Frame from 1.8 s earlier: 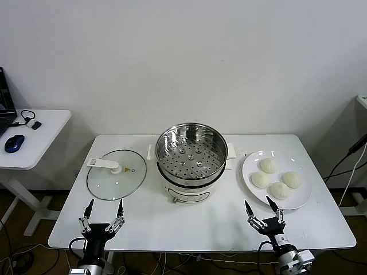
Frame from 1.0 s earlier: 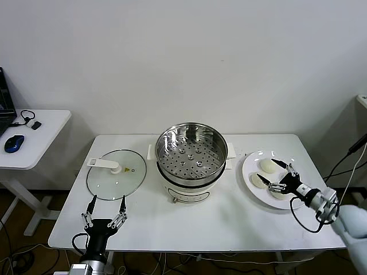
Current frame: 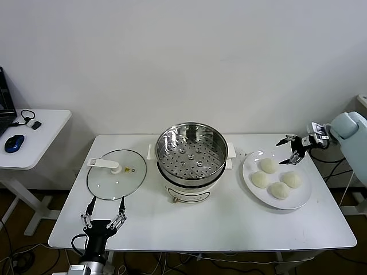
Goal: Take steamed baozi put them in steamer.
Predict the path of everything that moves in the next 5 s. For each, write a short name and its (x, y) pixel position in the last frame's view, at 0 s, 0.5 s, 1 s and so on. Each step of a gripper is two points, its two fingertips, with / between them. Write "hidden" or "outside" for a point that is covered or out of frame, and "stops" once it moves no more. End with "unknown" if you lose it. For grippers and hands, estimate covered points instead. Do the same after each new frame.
white baozi: (269, 166) (269, 166) (269, 166) (269, 166) (269, 166) (269, 166) (268, 162) (263, 149) (244, 128) (221, 118) (201, 127)
robot's left gripper: (96, 193)/(124, 193) (95, 195)/(122, 195) (95, 196)/(123, 196) (95, 198)/(123, 197) (96, 200)/(123, 199) (95, 201)/(123, 200) (94, 200)/(121, 199) (93, 199)/(121, 198) (94, 199)/(121, 198) (92, 196)/(120, 195) (90, 194)/(119, 193)
robot's right gripper: (277, 146)/(280, 164) (274, 151)/(279, 168) (269, 156)/(274, 173) (267, 158)/(272, 175) (267, 158)/(271, 175) (267, 160)/(270, 174) (267, 158)/(271, 172) (258, 142)/(265, 155) (238, 120)/(247, 132) (210, 114)/(222, 123) (193, 128)/(206, 133)

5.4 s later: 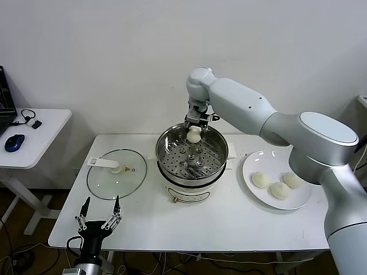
robot's right gripper: (188, 134)/(201, 138) (186, 139)/(199, 142) (182, 139)/(201, 143) (183, 132)/(202, 138) (197, 114)/(215, 126) (248, 121)/(260, 139) (265, 150)/(273, 168) (261, 168)/(268, 186) (260, 169)/(266, 186) (259, 171)/(265, 188) (257, 172)/(264, 189)

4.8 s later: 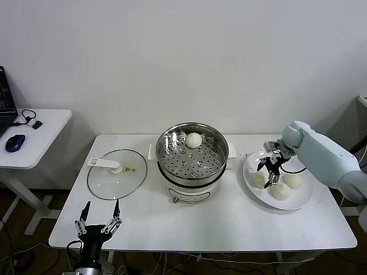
white baozi: (260, 179) (260, 179) (259, 178) (252, 168) (237, 149) (221, 130) (198, 130) (178, 144) (175, 149) (175, 152) (175, 154)
robot's left gripper: (90, 198)/(118, 197) (90, 198)/(118, 197) (90, 199)/(118, 197) (89, 198)/(117, 196) (92, 195)/(120, 194) (94, 193)/(122, 192) (94, 193)/(122, 192) (93, 191)/(122, 190) (92, 193)/(120, 191) stops
robot's right gripper: (258, 172)/(264, 189) (257, 174)/(263, 190) (257, 174)/(262, 188) (255, 165)/(261, 178) (249, 139)/(255, 152) (227, 119)/(232, 133) (193, 126)/(197, 139) (176, 140)/(180, 152) (172, 146)/(175, 158) (172, 149)/(176, 161) (173, 145)/(179, 160)

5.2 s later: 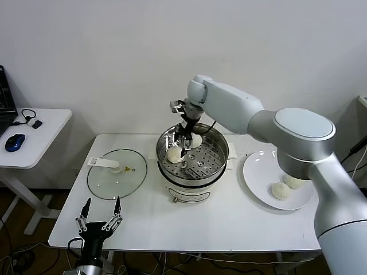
white baozi: (280, 191) (280, 191) (280, 191) (280, 191) (280, 191) (280, 191) (280, 191) (280, 190) (279, 190) (278, 185) (256, 163)
robot's right gripper: (175, 142)/(181, 158) (199, 126)/(207, 143) (241, 140)/(254, 158) (275, 165)/(290, 184) (286, 176)/(298, 195) (277, 181)/(286, 199) (274, 182)/(283, 199) (274, 183)/(283, 201) (275, 185)/(282, 200) (276, 182)/(284, 196) (261, 159)/(272, 172)

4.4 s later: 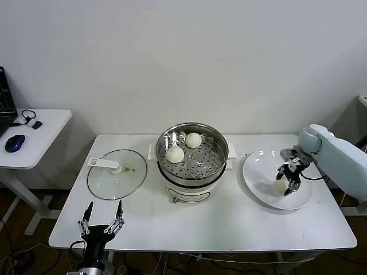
white baozi: (281, 187) (259, 166) (237, 145) (206, 141) (192, 154) (190, 164) (191, 169) stops
robot's left gripper: (93, 199)/(121, 197) (93, 198)/(121, 196) (93, 196)/(121, 195) (91, 193)/(119, 191) (91, 192)/(119, 190) (91, 193)/(119, 191) (90, 193)/(118, 191) (90, 194)/(118, 192) (91, 194)/(118, 192) (93, 192)/(121, 190) (97, 189)/(125, 188)
robot's right gripper: (277, 183)/(284, 197) (264, 163)/(275, 176) (236, 138)/(251, 150) (198, 138)/(216, 146) (182, 155)/(200, 160) (182, 166)/(200, 169) (182, 171)/(200, 174) (181, 170)/(204, 173) (184, 156)/(206, 162) (210, 128)/(226, 143) (258, 128)/(268, 146)

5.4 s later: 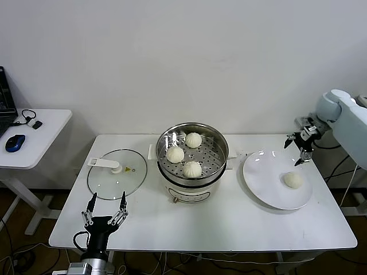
white baozi: (292, 179) (292, 179) (293, 179) (293, 180) (293, 180) (292, 179) (288, 169) (270, 149) (247, 132) (217, 134) (206, 144)
robot's left gripper: (96, 190)/(124, 189) (96, 191)/(124, 190) (96, 193)/(124, 192) (99, 194)/(126, 194) (98, 196)/(126, 195) (99, 196)/(126, 195) (99, 196)/(126, 195) (104, 194)/(131, 193) (105, 192)/(133, 192) (104, 192)/(131, 191) (102, 194)/(129, 193)
robot's right gripper: (283, 147)/(292, 165) (291, 160)/(300, 178) (291, 170)/(299, 187) (291, 171)/(299, 189) (291, 173)/(299, 191) (290, 176)/(296, 188) (288, 168)/(293, 181) (273, 149)/(277, 161) (249, 130)/(253, 142) (220, 130)/(224, 142) (206, 140)/(210, 151)

